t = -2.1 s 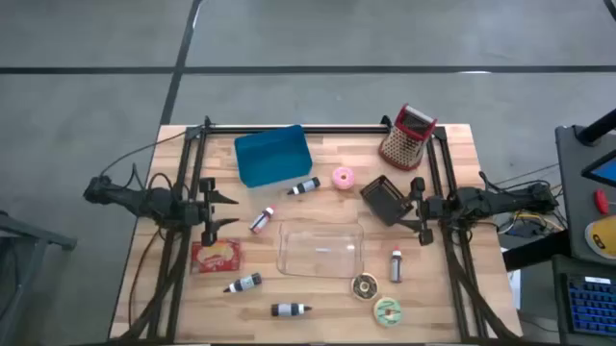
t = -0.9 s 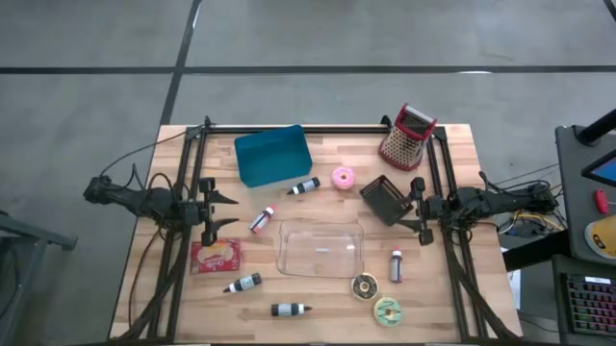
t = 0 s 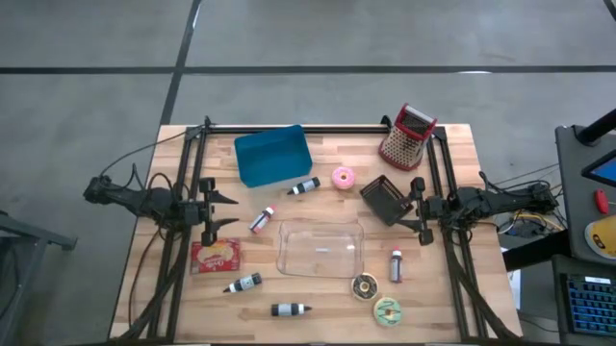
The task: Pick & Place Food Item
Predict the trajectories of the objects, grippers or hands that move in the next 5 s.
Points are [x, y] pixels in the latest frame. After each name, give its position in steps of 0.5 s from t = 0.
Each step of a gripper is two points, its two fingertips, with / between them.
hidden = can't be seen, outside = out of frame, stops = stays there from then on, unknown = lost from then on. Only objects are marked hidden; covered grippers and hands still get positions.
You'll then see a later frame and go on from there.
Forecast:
robot's right gripper: [391, 220]/[389, 205] [392, 220]/[389, 205] [393, 218]/[390, 203] [392, 215]/[390, 201] [392, 215]/[389, 201] [381, 216]/[380, 202] [372, 211]/[374, 196] [367, 217]/[367, 201] [356, 215]/[356, 199] [356, 214]/[357, 199] [372, 212]/[373, 196]

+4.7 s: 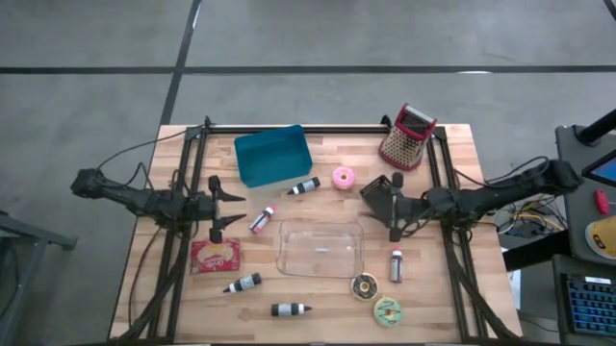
robot's left gripper: [246, 199]/[247, 214] [246, 199]/[247, 214] [247, 197]/[249, 212] [248, 196]/[249, 211] [250, 195]/[253, 209] [255, 197]/[257, 211] [257, 199]/[260, 212] [257, 199]/[260, 212] [257, 199]/[260, 213] [253, 209]/[255, 221] [260, 209]/[263, 222]

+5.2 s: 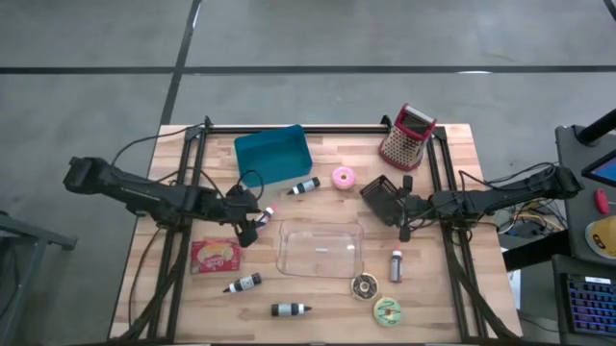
small bottle with pink label: [262, 220] [262, 220] [262, 220] [262, 220] [262, 220] [262, 220] hidden [263, 218] [265, 216] [268, 213] [276, 202]
robot's left gripper: [261, 211]/[265, 223] [258, 216]/[264, 234] [259, 216]/[267, 234] [259, 214]/[267, 231] [257, 215]/[266, 232] [258, 215]/[266, 232] [258, 218]/[263, 229] [259, 220]/[262, 226] [260, 219]/[262, 225] [266, 211]/[268, 218] [275, 203]/[277, 209]

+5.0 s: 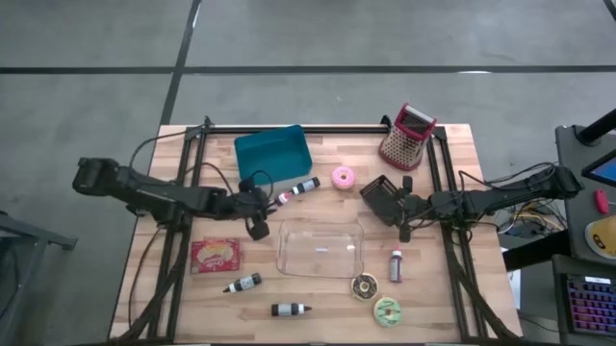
small bottle with pink label: [276, 203] [278, 196] [279, 196] [287, 206] [295, 215] [301, 223] [305, 228] [308, 233] [308, 237] [307, 241] [308, 245]
robot's left gripper: [274, 203]/[276, 209] [279, 195]/[281, 202] [283, 194]/[285, 201] [285, 197]/[285, 205] [290, 210]/[290, 218] [310, 224]/[309, 232] [312, 228]/[311, 236] [311, 231]/[309, 239] [308, 235]/[306, 242] [304, 239]/[302, 246] [305, 243]/[302, 250]
robot's right gripper: [375, 213]/[376, 200] [374, 211]/[375, 197] [364, 212]/[365, 197] [333, 213]/[331, 198] [330, 211]/[328, 196] [348, 210]/[346, 195] [352, 211]/[351, 196] stops

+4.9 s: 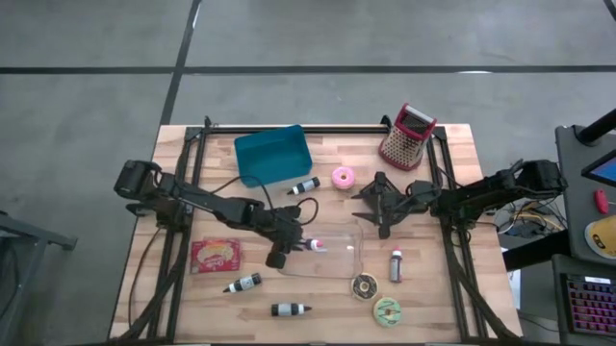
small bottle with pink label: [307, 244] [310, 246] [316, 244] [324, 235] [319, 226] [324, 227] stops
robot's left gripper: [304, 243]/[302, 250] [305, 243]/[303, 250] [309, 240]/[306, 247] [328, 233]/[326, 241] [322, 226]/[320, 234] [328, 227]/[327, 235] stops
robot's right gripper: [351, 213]/[350, 198] [351, 213]/[351, 198] [348, 213]/[347, 199] [348, 216]/[347, 202] [352, 220]/[350, 205] [356, 228]/[353, 213] [344, 229]/[341, 214] [335, 231]/[332, 216] [327, 234]/[325, 219] [327, 232]/[325, 225] [327, 234]/[325, 227]

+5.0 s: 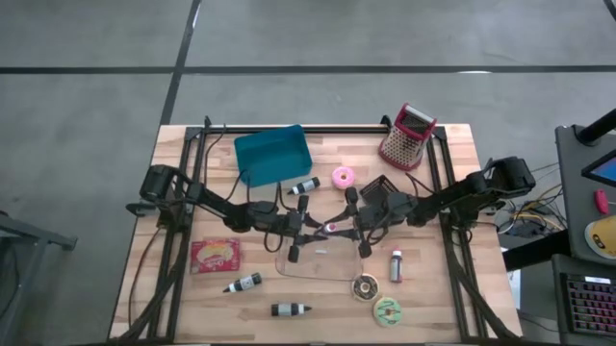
small bottle with pink label: [327, 230] [327, 232] [326, 234] [325, 235] [330, 238] [340, 235] stops
robot's left gripper: [329, 231]/[328, 238] [329, 232]/[327, 242] [328, 233]/[326, 243] [327, 235]/[325, 246] [327, 237]/[319, 258] [316, 233]/[307, 255] [301, 224]/[293, 247] [297, 218]/[290, 242] stops
robot's right gripper: [327, 234]/[325, 227] [328, 236]/[326, 229] [328, 238]/[326, 231] [328, 239]/[326, 232] [329, 241]/[328, 235] [337, 238]/[335, 232] [334, 241]/[333, 234] [328, 243]/[327, 237] stops

